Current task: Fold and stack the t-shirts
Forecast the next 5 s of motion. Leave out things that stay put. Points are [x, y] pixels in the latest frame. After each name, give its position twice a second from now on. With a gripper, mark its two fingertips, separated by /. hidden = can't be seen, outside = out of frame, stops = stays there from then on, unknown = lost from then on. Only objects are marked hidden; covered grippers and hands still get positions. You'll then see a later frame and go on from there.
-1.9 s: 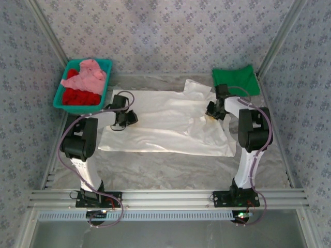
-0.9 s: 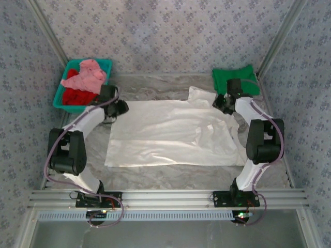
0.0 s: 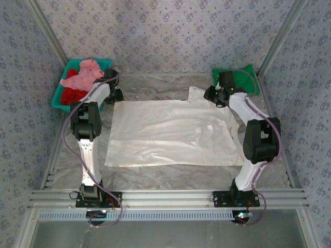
robot's left gripper: [112, 101]/[119, 100] [114, 104]/[120, 103] [118, 103]/[118, 103] [121, 102]/[121, 102] [122, 104]/[122, 104] [122, 103]/[122, 103] [119, 102]/[119, 102] [119, 96]/[119, 96] [119, 98]/[119, 98] [113, 103]/[113, 103] [112, 109]/[112, 109]
robot's right gripper: [207, 95]/[211, 98] [207, 94]/[212, 97] [207, 89]/[212, 91] [207, 88]/[214, 91] [212, 91]/[218, 94] [212, 92]/[215, 94] [209, 90]/[209, 91] [215, 75]/[215, 75] [217, 77]/[217, 77] [224, 89]/[224, 89] [225, 96]/[225, 96]

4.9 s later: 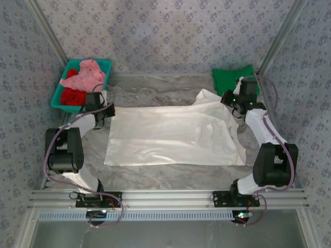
robot's left gripper: [112, 108]/[112, 108] [112, 112]/[112, 112] [112, 115]/[112, 115] [108, 124]/[111, 123] [115, 120]/[120, 119] [122, 116]/[127, 116] [122, 120]/[127, 119] [120, 121]/[125, 120] [119, 123]/[125, 122] stops
robot's right gripper: [225, 96]/[225, 96] [225, 101]/[225, 101] [226, 103]/[226, 103] [223, 117]/[229, 120] [210, 112]/[218, 114] [197, 114]/[207, 113] [199, 124]/[206, 123] [198, 127]/[199, 127] [193, 140]/[195, 138] [207, 134]/[214, 135] [216, 142]/[220, 145]

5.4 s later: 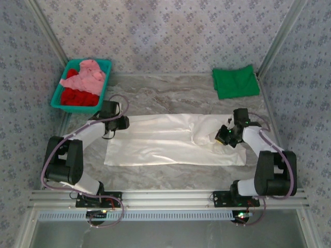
white t-shirt: [175, 140] [175, 140] [175, 140] [175, 140] [175, 141] [175, 141] [175, 141] [175, 141] [175, 142] [174, 144] [173, 147]
robot's left gripper: [121, 123]/[127, 122] [122, 121]/[128, 121] [123, 120]/[128, 120] [123, 119]/[128, 119] [123, 119]/[128, 119] [123, 119]/[128, 118] [123, 117]/[128, 117] [122, 126]/[126, 125] [119, 129]/[123, 127] [114, 142]/[117, 140] [132, 120]/[134, 119]
robot's right gripper: [216, 139]/[217, 140] [216, 131]/[216, 131] [216, 141]/[216, 141] [217, 152]/[217, 153] [223, 136]/[223, 136] [224, 142]/[226, 144] [216, 133]/[219, 134] [211, 138]/[214, 139] [213, 135]/[218, 138] [211, 120]/[217, 123] [211, 117]/[216, 120]

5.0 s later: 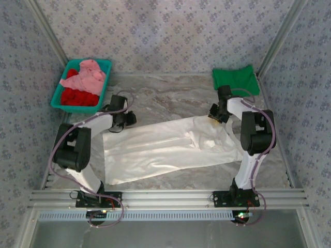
white t-shirt: [173, 147] [171, 145] [168, 143] [165, 141] [161, 138] [156, 132] [153, 128] [159, 128] [168, 127] stops
robot's left gripper: [132, 121]/[134, 120] [122, 129]/[123, 128] [109, 135]/[112, 134] [117, 132]/[120, 131] [123, 129]/[126, 128] [119, 125]/[122, 124] [130, 138]/[134, 137] [141, 142]/[143, 141] [164, 133]/[167, 133] [152, 129]/[155, 129] [159, 140]/[161, 140]
robot's right gripper: [212, 117]/[216, 120] [216, 113]/[220, 115] [189, 100]/[192, 102] [189, 96]/[194, 98] [197, 116]/[203, 119] [183, 101]/[188, 103] [179, 82]/[184, 86] [189, 94]/[195, 98] [197, 104]/[203, 108] [187, 110]/[193, 113] [196, 118]/[202, 120]

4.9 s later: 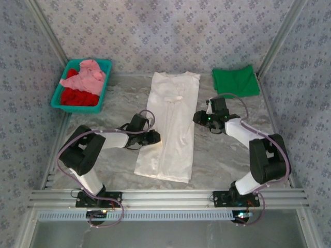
white t-shirt: [169, 128] [170, 128] [170, 128] [170, 128] [170, 128] [170, 128] [170, 127] [171, 124] [172, 117] [172, 110] [172, 107]
robot's left gripper: [158, 140]/[160, 139] [145, 130]/[149, 129] [136, 156]/[141, 154] [134, 173]/[140, 171] [135, 174]/[138, 173] [137, 172]/[138, 172] [142, 171]/[142, 171] [146, 157]/[146, 157] [146, 126]/[146, 126] [144, 116]/[144, 116] [147, 101]/[149, 101]
robot's right gripper: [195, 118]/[201, 120] [199, 123]/[206, 125] [191, 150]/[199, 152] [188, 172]/[196, 173] [188, 174]/[196, 175] [187, 178]/[191, 178] [189, 175]/[189, 175] [193, 164]/[193, 164] [194, 133]/[194, 133] [195, 120]/[196, 120] [195, 107]/[195, 107]

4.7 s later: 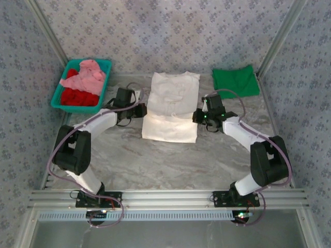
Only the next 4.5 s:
white t-shirt: [172, 109] [173, 107] [172, 107] [171, 109] [169, 112] stops
robot's left gripper: [146, 111]/[146, 111] [142, 90]/[151, 89] [146, 114]/[152, 114] [150, 128]/[154, 128] [150, 136]/[154, 135] [146, 138]/[151, 137] [140, 142]/[147, 140] [140, 147]/[146, 146] [141, 147]/[143, 147] [144, 146]/[144, 146]
robot's right gripper: [194, 117]/[195, 117] [194, 93]/[202, 96] [186, 119]/[189, 119] [187, 134]/[188, 134] [188, 139]/[189, 139] [190, 134]/[193, 135] [192, 133]/[196, 134] [191, 140]/[197, 141] [190, 143]/[196, 144] [189, 145]/[196, 146]

